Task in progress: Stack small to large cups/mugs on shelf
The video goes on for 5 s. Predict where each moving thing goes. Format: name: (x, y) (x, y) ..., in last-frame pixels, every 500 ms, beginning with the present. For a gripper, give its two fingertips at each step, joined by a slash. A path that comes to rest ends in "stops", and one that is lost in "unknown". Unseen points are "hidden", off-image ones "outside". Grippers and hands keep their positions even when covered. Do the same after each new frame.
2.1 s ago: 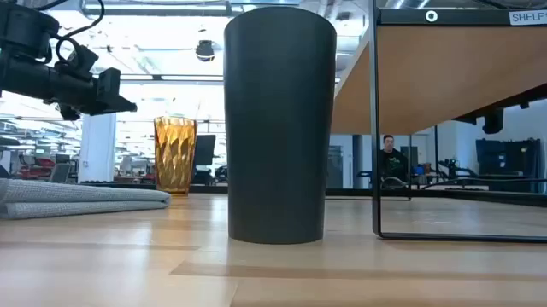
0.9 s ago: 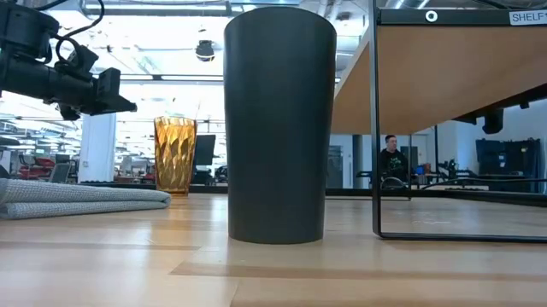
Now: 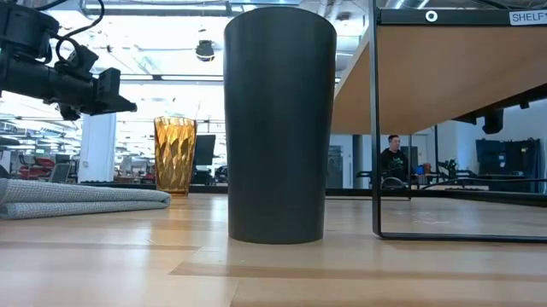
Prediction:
robot's right gripper: (425, 119)/(431, 125) (425, 119)/(431, 125) (425, 119)/(431, 125) (425, 119)/(431, 125) (425, 119)/(432, 125) (425, 98)/(430, 105) (426, 4)/(432, 9) outside/(352, 3) (295, 23)/(296, 27) (283, 90)/(283, 93) (276, 119)/(275, 121)

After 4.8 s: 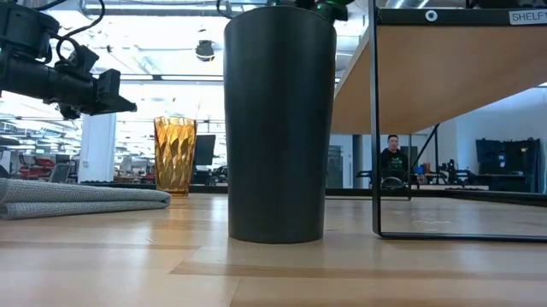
translucent blue cup: hidden hidden hidden hidden hidden (303, 65) (324, 30) (366, 6) (411, 4) (457, 2) (467, 2)
robot's right gripper: (278, 119)/(277, 120) (269, 123)/(269, 124) (271, 155)/(270, 155) (270, 157)/(270, 157) (273, 126)/(273, 126) (291, 65)/(291, 65) outside outside outside outside outside

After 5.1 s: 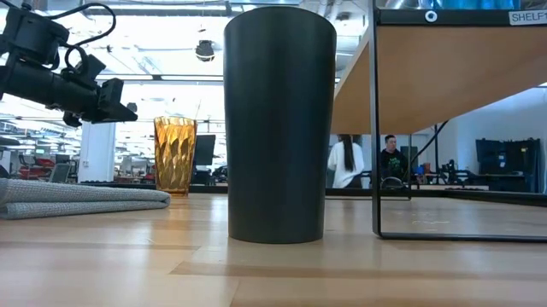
tall black cup: (279, 124) (279, 124) (279, 124) (279, 124) (279, 124) (279, 124) (279, 124) (279, 124) (281, 124) (286, 125) (291, 122)
robot's right gripper: outside outside outside outside outside outside outside outside/(262, 15) (265, 18)/(256, 52) (269, 77)/(262, 101) (257, 92)/(254, 100)

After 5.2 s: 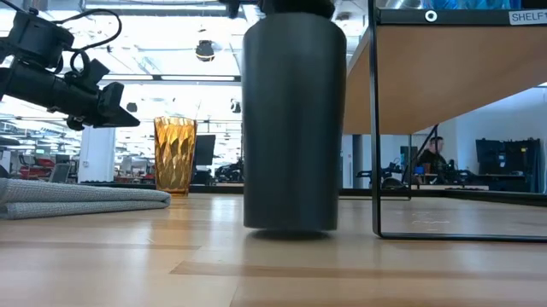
tall black cup: (293, 120) (275, 73) (276, 22) (304, 10) (327, 14) (350, 17) (375, 14) (400, 7) stops
robot's left gripper: (138, 125)/(138, 125) (138, 125)/(138, 125) (138, 130)/(138, 130) (137, 143)/(137, 143) stops
robot's right gripper: (257, 99)/(257, 100) (255, 55)/(255, 55) (276, 4)/(276, 4) outside (335, 15)/(335, 15) outside (414, 24)/(414, 24) (425, 34)/(425, 34) stops

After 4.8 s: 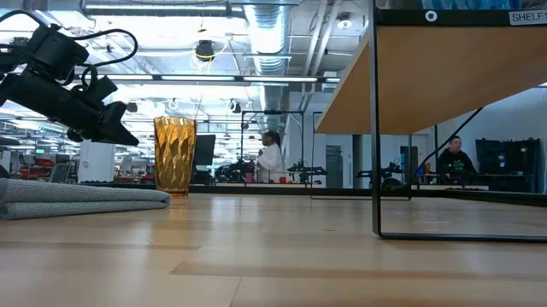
robot's left gripper: (136, 144)/(136, 144) (136, 144)/(136, 144) (137, 144)/(137, 144) (137, 144)/(137, 144) (137, 144)/(137, 144) (145, 124)/(145, 124) (149, 93)/(149, 93) (155, 84)/(155, 84) (156, 86)/(156, 86) (165, 86)/(165, 86) (168, 89)/(168, 89)
robot's right gripper: (424, 32)/(427, 37) (424, 32)/(427, 37) (422, 26)/(430, 36) (412, 15)/(424, 32) outside/(395, 3) (395, 1)/(401, 7) outside/(418, 6) (431, 42)/(436, 50) (436, 54)/(442, 62) stops

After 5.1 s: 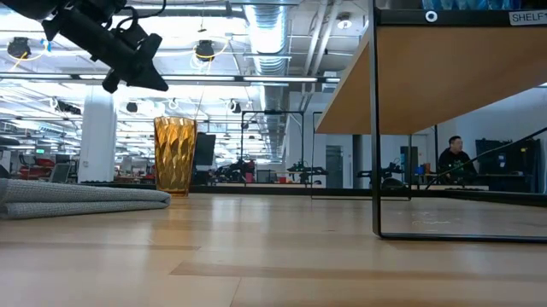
amber faceted cup: (174, 156) (174, 156) (174, 156) (174, 156) (175, 156) (180, 154) (211, 129) (253, 99) (272, 86) (275, 85) (262, 101)
robot's left gripper: (168, 89)/(168, 89) (166, 90)/(170, 87) (171, 97)/(177, 92) (173, 99)/(178, 96) (168, 126)/(174, 124) (166, 138)/(170, 137) (199, 126)/(199, 126) (232, 91)/(232, 91) (265, 77)/(265, 77) (269, 66)/(269, 66) (256, 89)/(256, 89)
robot's right gripper: (436, 53)/(443, 62) (436, 54)/(443, 62) (435, 55)/(441, 64) (429, 66)/(436, 75) (426, 73)/(433, 82) (426, 73)/(433, 82) (426, 73)/(433, 82) (426, 73)/(433, 82) (428, 77)/(435, 86) stops

